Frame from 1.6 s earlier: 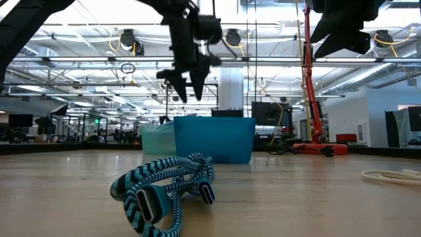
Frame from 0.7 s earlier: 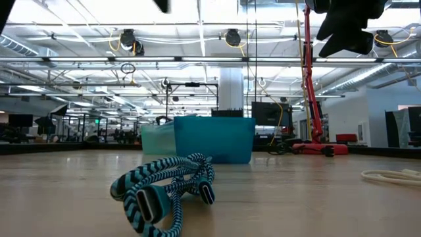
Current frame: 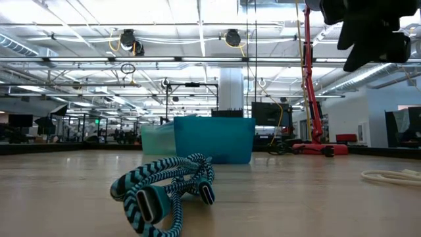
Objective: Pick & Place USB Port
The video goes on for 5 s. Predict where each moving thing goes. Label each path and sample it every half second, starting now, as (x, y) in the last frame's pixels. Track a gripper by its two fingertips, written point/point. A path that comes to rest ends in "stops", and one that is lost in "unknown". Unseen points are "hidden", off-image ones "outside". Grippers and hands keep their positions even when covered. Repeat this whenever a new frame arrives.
teal braided cable bundle: hidden hidden hidden hidden hidden (104, 111) (205, 85) (210, 112) (210, 117) (206, 128) (201, 140)
robot's left gripper: outside outside outside outside outside (169, 50)/(170, 49) (217, 97)/(218, 96) (233, 109)/(234, 108) (220, 114)/(221, 113) (205, 122)/(218, 115) (219, 50)/(230, 30)
robot's right gripper: (340, 48)/(347, 68) (337, 37)/(344, 69) (325, 27)/(332, 60) (320, 26)/(328, 58) (314, 11)/(321, 46) (314, 9)/(320, 45) (305, 12)/(312, 46) (303, 7)/(310, 42) (302, 4)/(309, 40) (303, 4)/(308, 40) outside/(325, 36)

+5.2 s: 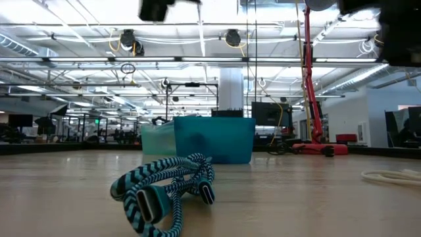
white coiled cable: (396, 177) (396, 177) (396, 177) (396, 177) (397, 177) (376, 151) (269, 59) (232, 92) (225, 119) hidden hidden
robot's left gripper: (202, 2)/outside outside (22, 35)/(5, 1) outside outside outside outside outside outside outside outside
robot's right gripper: (384, 14)/(387, 51) outside outside outside outside outside (238, 65)/(238, 65) (227, 88)/(227, 88) (223, 122)/(224, 123) (221, 119)/(229, 120) (153, 29)/(163, 41)

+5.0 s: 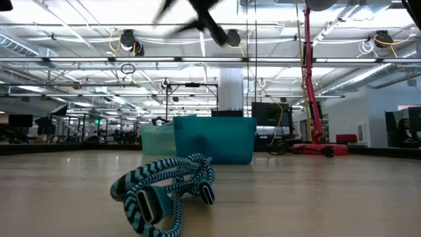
robot's left gripper: outside outside outside outside outside outside (15, 18)/outside outside outside outside outside
robot's right gripper: (153, 29)/(163, 41) outside outside outside (358, 22)/(370, 29) (249, 47)/(265, 66) (255, 74)/(255, 74) (133, 7)/(133, 7) (154, 15)/(154, 15) (194, 79)/(195, 79) (184, 107)/(227, 120)

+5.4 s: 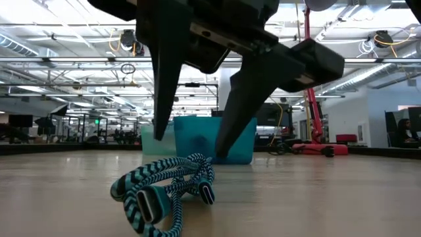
teal and black braided USB cable: (162, 193) (162, 193) (177, 68) (190, 47) (202, 95) (204, 117) (204, 131) (205, 138) stops
robot's right gripper: (160, 152)/(217, 168) (161, 197)/(212, 211) (167, 133)/(175, 136) (206, 54)/(209, 55) (199, 95)/(202, 96) (197, 118)/(200, 119) (189, 136)/(194, 137) (188, 135)/(195, 138) (176, 113)/(195, 121) (201, 89)/(205, 91) (226, 98)/(226, 98)

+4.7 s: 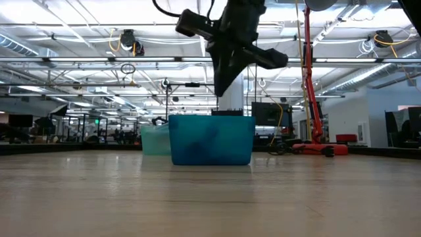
blue translucent bin: (212, 140) (212, 140) (211, 140) (209, 140) (220, 140) stops
robot's left gripper: outside outside outside outside outside outside outside outside outside (128, 70)/(131, 69) (193, 93)/(195, 93)
robot's right gripper: (215, 97)/(215, 97) (228, 103)/(228, 103) (219, 124)/(219, 124) (196, 147)/(196, 147) (202, 127)/(203, 127) (202, 11)/(202, 11) outside outside outside outside outside

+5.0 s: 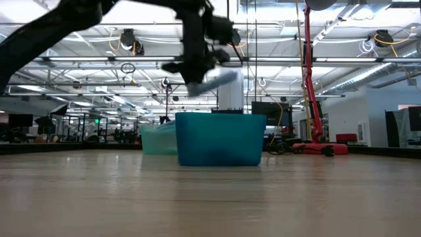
light blue coiled cable: (212, 84) (217, 99) (228, 103) (222, 115) hidden hidden hidden hidden (220, 121) hidden hidden
robot's left gripper: (193, 93)/(195, 93) (199, 106)/(201, 106) (212, 111)/(214, 110) (201, 123)/(204, 123) (194, 124)/(203, 124) (206, 119)/(209, 119) (204, 119)/(204, 119) (200, 120)/(200, 120) (200, 124)/(200, 124) (216, 119)/(216, 119) (204, 130)/(204, 130)

